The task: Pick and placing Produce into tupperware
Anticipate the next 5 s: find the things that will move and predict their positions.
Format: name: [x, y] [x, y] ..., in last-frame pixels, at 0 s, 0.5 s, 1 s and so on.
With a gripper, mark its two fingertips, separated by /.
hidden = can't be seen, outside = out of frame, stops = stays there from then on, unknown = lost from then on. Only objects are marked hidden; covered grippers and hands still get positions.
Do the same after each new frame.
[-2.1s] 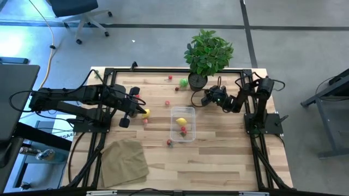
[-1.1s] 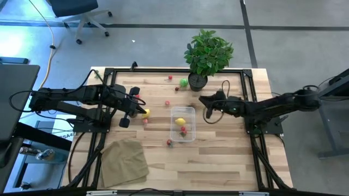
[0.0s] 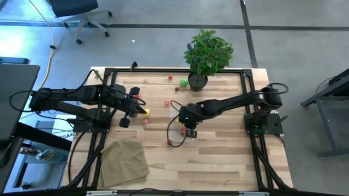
robot's right gripper: [185, 126]/[185, 125] [185, 129]/[185, 127] [184, 130]/[184, 126] [184, 126]/[184, 122] [194, 106]/[195, 101] [207, 107]/[209, 103] [211, 112]/[212, 109] [207, 108]/[208, 105] [200, 108]/[202, 102] [193, 109]/[194, 102] [191, 110]/[192, 103]

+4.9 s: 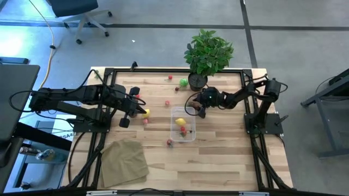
red strawberry: [193, 105] hidden hidden hidden hidden [201, 95] [200, 103] hidden hidden hidden hidden
robot's right gripper: [191, 109]/[192, 103] [191, 111]/[191, 104] [191, 110]/[191, 106] [191, 109]/[191, 105] [196, 102]/[197, 98] [199, 94]/[200, 90] [197, 109]/[197, 104] [184, 116]/[184, 111] [175, 119]/[176, 115] stops

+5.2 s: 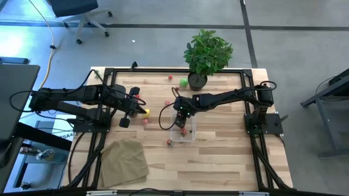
robot's right gripper: [176, 120]/[179, 114] [177, 116]/[179, 112] [190, 104]/[191, 102] [199, 109]/[201, 107] [201, 105]/[202, 103] [198, 110]/[199, 105] [195, 110]/[195, 104] [190, 110]/[190, 104] [187, 112]/[187, 107] stops

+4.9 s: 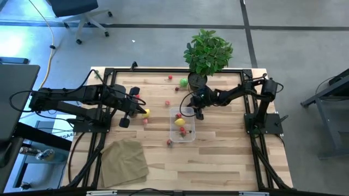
blackberry: [189, 106] [190, 102] [194, 98] [194, 103] hidden hidden hidden hidden hidden hidden [192, 124]
robot's right gripper: [187, 112]/[187, 108] [188, 106]/[189, 103] [192, 100]/[193, 96] [193, 104]/[193, 100] [189, 115]/[189, 111] [187, 120]/[186, 116] [188, 121]/[187, 117] [188, 124]/[187, 120] [191, 125]/[189, 120] [194, 125]/[193, 120] [192, 121]/[191, 116]

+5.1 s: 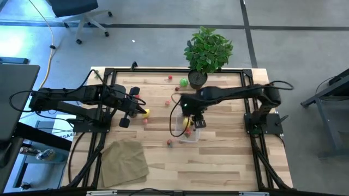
robot's left gripper: [146, 113]/[146, 113] [146, 113]/[146, 113] [146, 112]/[146, 112] [155, 100]/[155, 100] [155, 99]/[155, 99] [154, 118]/[154, 118] [152, 137]/[148, 141] [158, 145]/[151, 150] [165, 143]/[159, 148] [167, 140]/[162, 146] [167, 138]/[164, 145]
robot's right gripper: [193, 119]/[191, 114] [205, 116]/[204, 114] [213, 116]/[212, 113] [213, 109]/[213, 107] [213, 115]/[213, 112] [213, 116]/[213, 113] stops

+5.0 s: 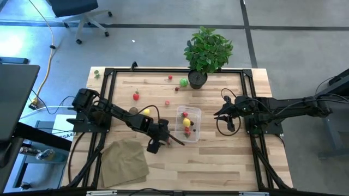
red strawberry: [170, 143] [170, 143] [170, 143] [170, 145] [169, 147] [168, 151] [175, 152] hidden hidden hidden hidden
robot's left gripper: [167, 138]/[164, 145] [169, 138]/[167, 145] [171, 140]/[169, 147] [172, 141]/[169, 148] [172, 142]/[170, 147] [170, 149]/[168, 153] [177, 153]/[173, 158] [190, 125]/[187, 130] [185, 128]/[183, 133] stops

